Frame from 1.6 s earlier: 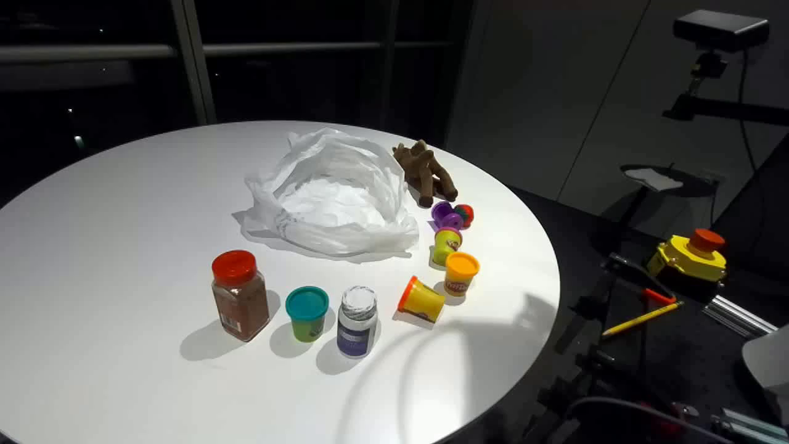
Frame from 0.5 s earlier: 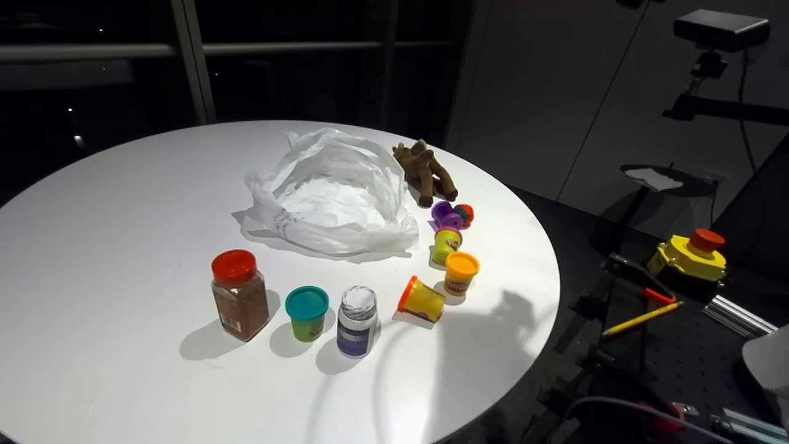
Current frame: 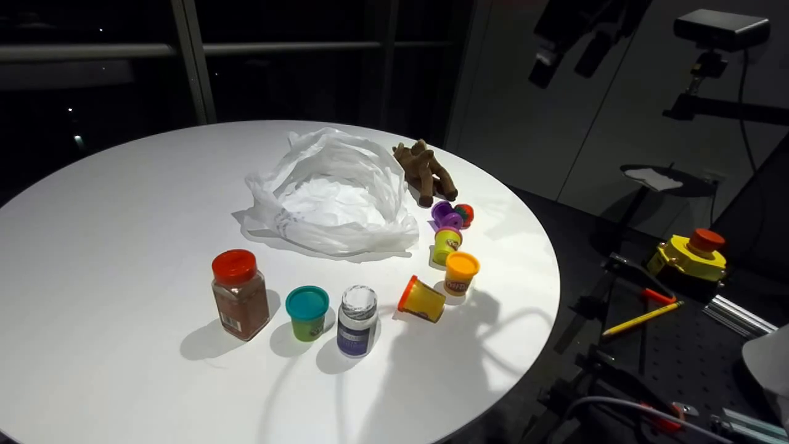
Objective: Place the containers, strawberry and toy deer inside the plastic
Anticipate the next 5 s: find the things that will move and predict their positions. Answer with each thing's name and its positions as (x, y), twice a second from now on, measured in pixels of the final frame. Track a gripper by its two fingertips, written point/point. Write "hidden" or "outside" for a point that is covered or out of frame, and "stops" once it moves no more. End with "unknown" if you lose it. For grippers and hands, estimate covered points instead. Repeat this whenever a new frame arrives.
purple container: (446, 217) (446, 217) (446, 217) (446, 217) (446, 217) (447, 217) (447, 217) (446, 215) (428, 182) (409, 148) (389, 141)
gripper: (578, 74)/(537, 85) (527, 163)/(487, 174) (514, 214)/(476, 225) (486, 210)/(448, 217) (470, 211)/(431, 217) (460, 204)/(420, 208) (455, 212)/(415, 217) (458, 218)/(422, 223) (448, 218)/(428, 221) (433, 164)/(412, 165) (387, 142)/(364, 142)

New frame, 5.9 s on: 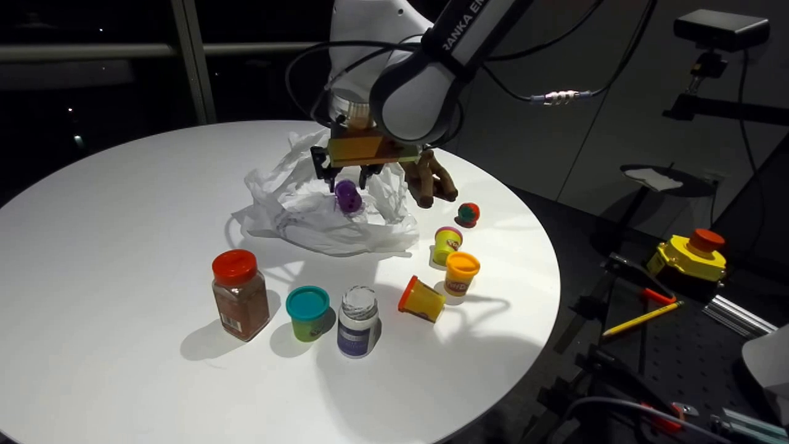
red toy strawberry: (469, 213) (469, 213) (469, 213) (469, 213) (469, 213) (469, 213) (469, 213) (468, 212) (453, 199) (405, 163) (376, 172)
gripper: (359, 186)/(332, 189) (394, 140)/(351, 140) (480, 158)/(435, 162) (539, 191)/(495, 194) (523, 204)/(482, 205) (505, 211)/(466, 212) (492, 216)/(458, 217) (479, 213)/(460, 214) (473, 202)/(454, 202) (421, 157)/(398, 158) (383, 179)/(361, 183)

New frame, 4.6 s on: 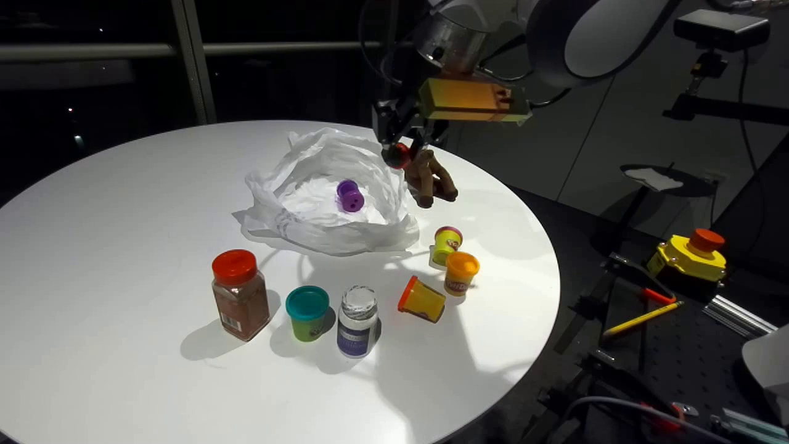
red toy strawberry: (396, 155) (376, 175) (373, 190) (372, 198) stops
gripper: (408, 158)/(385, 159) (382, 184)/(361, 189) (384, 189)/(364, 195) (403, 150)/(363, 157) (459, 152)/(407, 157) (492, 186)/(436, 181) (491, 212)/(438, 198) (489, 237)/(438, 223) (477, 241)/(430, 226) (466, 252)/(428, 241) (461, 239)/(437, 232)

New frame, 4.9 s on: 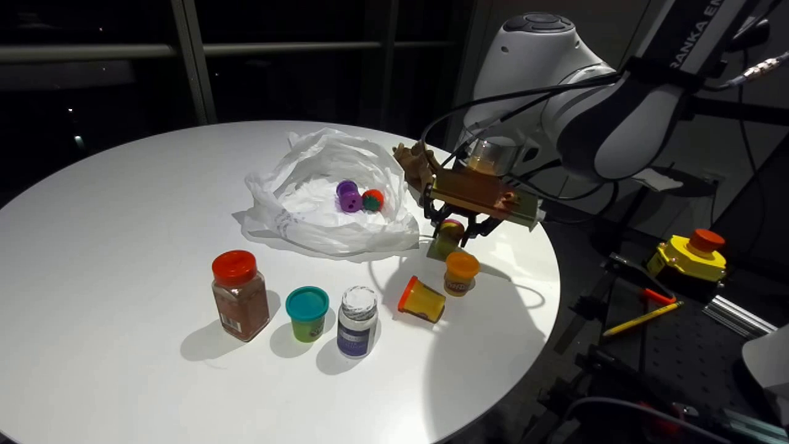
yellow tub with pink lid: (449, 239) (422, 190) (399, 148) hidden hidden (311, 196) stops
gripper: (460, 244)/(435, 237) (453, 169)/(429, 163) (403, 152)/(377, 150) (367, 165)/(343, 165) (335, 174)/(310, 173) (325, 183)/(286, 181) (322, 158)/(275, 154) (349, 141)/(296, 138) (412, 191)/(356, 194) (515, 191)/(468, 209) (517, 186)/(474, 203)

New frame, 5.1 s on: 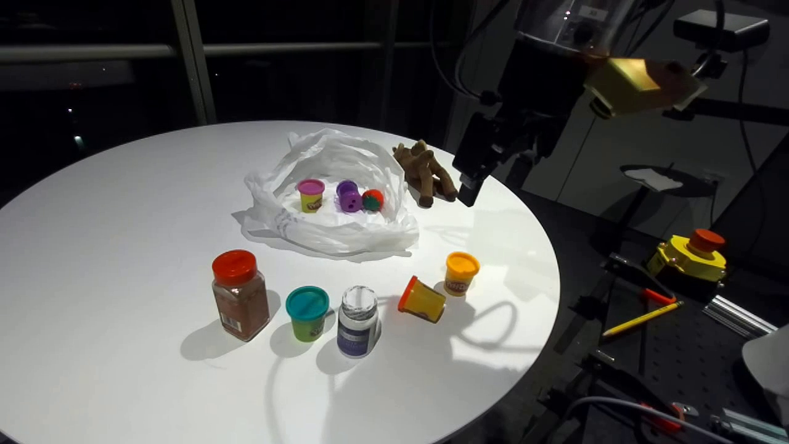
yellow tub with orange lid: (461, 273) (461, 273) (461, 273) (461, 273) (461, 272) (463, 269) (459, 265) (433, 218) (398, 179) (377, 190) (365, 202)
gripper: (509, 185)/(467, 201) (498, 214)/(459, 234) (502, 243)/(467, 267) (502, 255)/(468, 279) (493, 261)/(459, 282) (481, 261)/(458, 274) (471, 261)/(452, 271) (452, 220)/(432, 229) (408, 164)/(386, 169) (390, 193)/(369, 199) (377, 197)/(355, 201)

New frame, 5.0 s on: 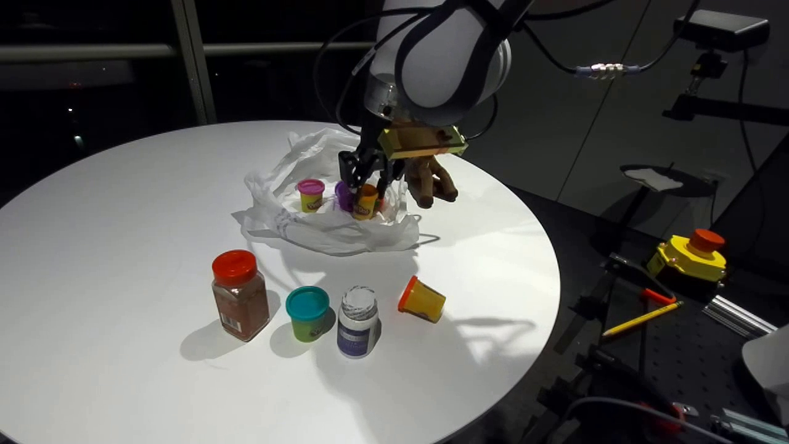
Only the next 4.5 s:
yellow tub with red lid: (422, 300) (422, 300) (422, 300) (422, 300) (422, 300) (422, 300) (422, 300) (422, 300) (421, 296) (401, 235)
gripper: (377, 197)/(355, 201) (378, 188)/(342, 196) (380, 158)/(337, 168) (427, 214)/(392, 242) (454, 259)/(428, 297) (453, 259)/(433, 299) (441, 288)/(422, 332) (426, 270)/(405, 311) (418, 288)/(405, 314) (400, 232)/(386, 250)

